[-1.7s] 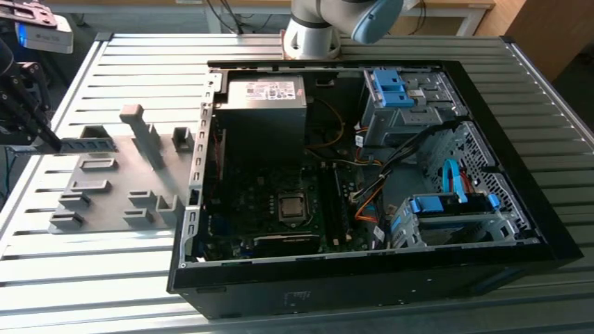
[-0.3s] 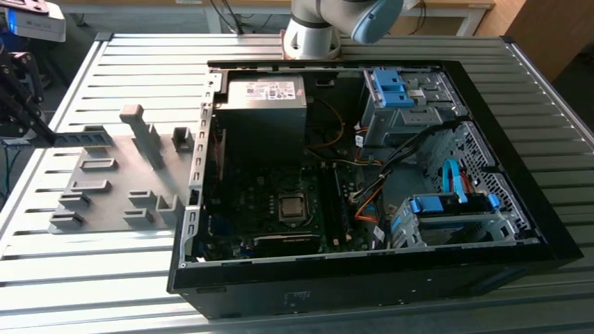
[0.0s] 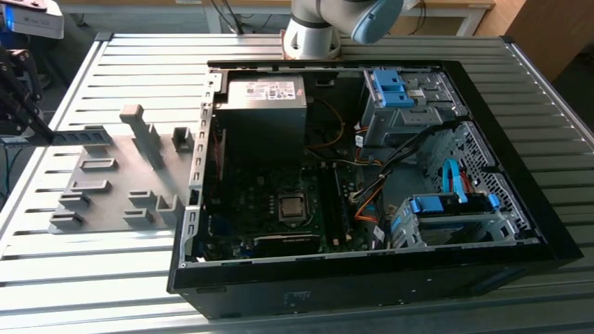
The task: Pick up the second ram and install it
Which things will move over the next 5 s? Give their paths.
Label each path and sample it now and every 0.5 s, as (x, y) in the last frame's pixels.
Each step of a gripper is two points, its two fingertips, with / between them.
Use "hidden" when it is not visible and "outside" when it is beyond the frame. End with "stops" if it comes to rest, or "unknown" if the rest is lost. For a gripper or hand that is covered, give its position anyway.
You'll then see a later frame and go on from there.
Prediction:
RAM stick: (55, 138) (53, 136) (50, 133) (47, 131) (45, 129) (42, 126) (40, 123) (37, 121) (34, 119) stops
gripper: (49, 140)/(47, 142) (47, 138)/(45, 140) (44, 135)/(43, 138) (42, 133)/(41, 135) (40, 131)/(39, 133) (38, 128)/(37, 131) (36, 126)/(34, 129) (34, 124)/(32, 126) (31, 121)/(30, 124) stops

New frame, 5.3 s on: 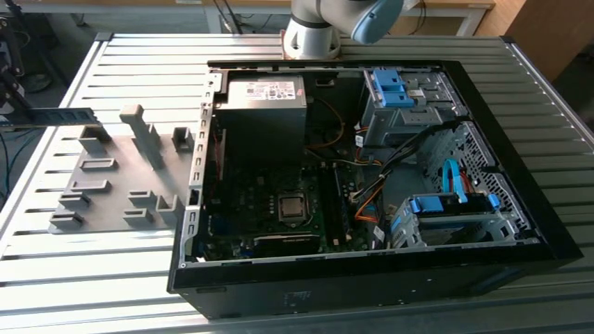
RAM stick: (34, 117) (37, 117) (40, 117) (42, 117) (45, 117) (48, 117) (50, 117) (52, 117) (53, 117) stops
gripper: (31, 119)/(29, 122) (34, 119)/(32, 122) (36, 119)/(34, 122) (38, 119)/(37, 122) (41, 119)/(40, 122) (44, 119)/(43, 121) (46, 119)/(44, 121) (46, 119)/(45, 121) (48, 119)/(47, 121) stops

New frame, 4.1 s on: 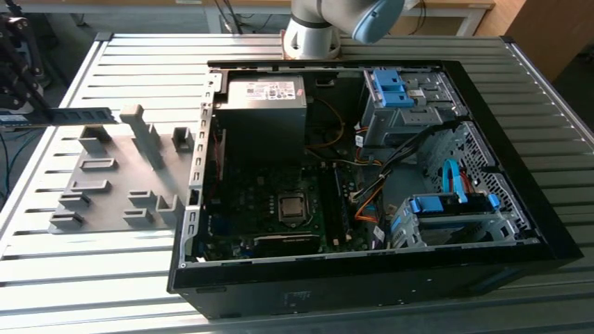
RAM stick: (54, 117) (56, 117) (58, 117) (60, 117) (63, 117) (66, 117) (68, 117) (70, 117) (72, 116) (74, 116) (77, 116)
gripper: (49, 119)/(47, 121) (51, 119)/(50, 121) (53, 119)/(52, 121) (55, 119)/(54, 121) (57, 119)/(56, 121) (60, 119)/(58, 121) (62, 119)/(60, 121) (64, 119)/(62, 121) (65, 119)/(64, 121) stops

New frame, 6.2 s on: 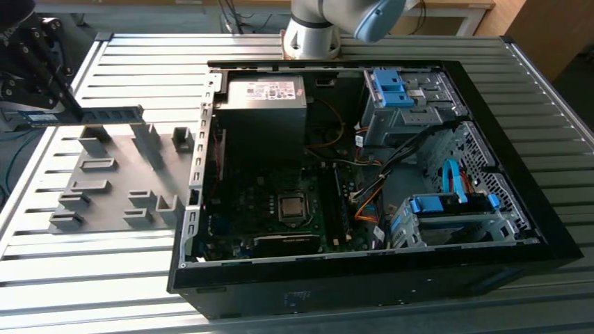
RAM stick: (84, 116) (88, 116) (94, 116) (102, 116) (111, 115) (119, 115) (126, 115) (133, 115) (141, 114) (148, 114) (155, 114)
gripper: (78, 118)/(76, 121) (82, 118)/(81, 121) (88, 118)/(87, 121) (96, 118)/(95, 120) (104, 118)/(104, 120) (113, 118)/(112, 120) (121, 117)/(120, 120) (129, 117)/(128, 120) (136, 117)/(135, 120) (143, 117)/(142, 119) (150, 117)/(149, 119)

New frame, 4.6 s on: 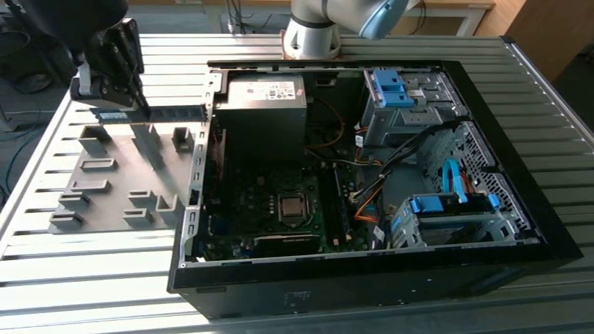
RAM stick: (149, 114) (157, 114) (164, 114) (172, 114) (179, 114) (186, 114) (193, 113) (200, 113) (208, 113) (215, 113) (222, 112)
gripper: (144, 117)/(144, 119) (151, 117)/(151, 119) (158, 117)/(157, 119) (164, 117)/(164, 119) (171, 116)/(170, 119) (178, 116)/(177, 119) (185, 116)/(184, 119) (192, 116)/(192, 118) (201, 116)/(201, 118) (208, 116)/(207, 118) (214, 116)/(214, 118)

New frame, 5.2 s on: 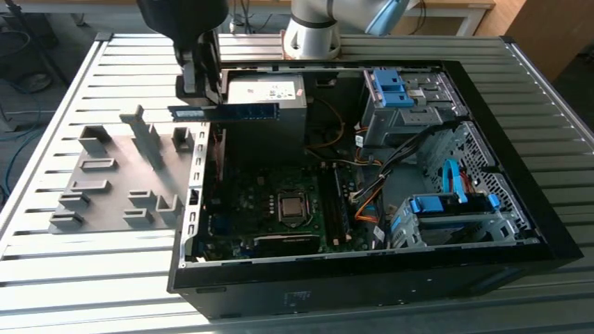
RAM stick: (225, 112) (232, 112) (239, 112) (246, 112) (253, 111) (259, 111) (266, 111) (273, 111) (279, 111) (286, 111) (291, 111)
gripper: (217, 115)/(216, 118) (223, 115)/(223, 118) (230, 115)/(230, 118) (237, 115)/(237, 117) (244, 115)/(244, 117) (251, 115)/(251, 117) (258, 115)/(258, 117) (264, 114)/(264, 117) (270, 114)/(271, 117) (277, 114)/(277, 117) (284, 114)/(285, 116)

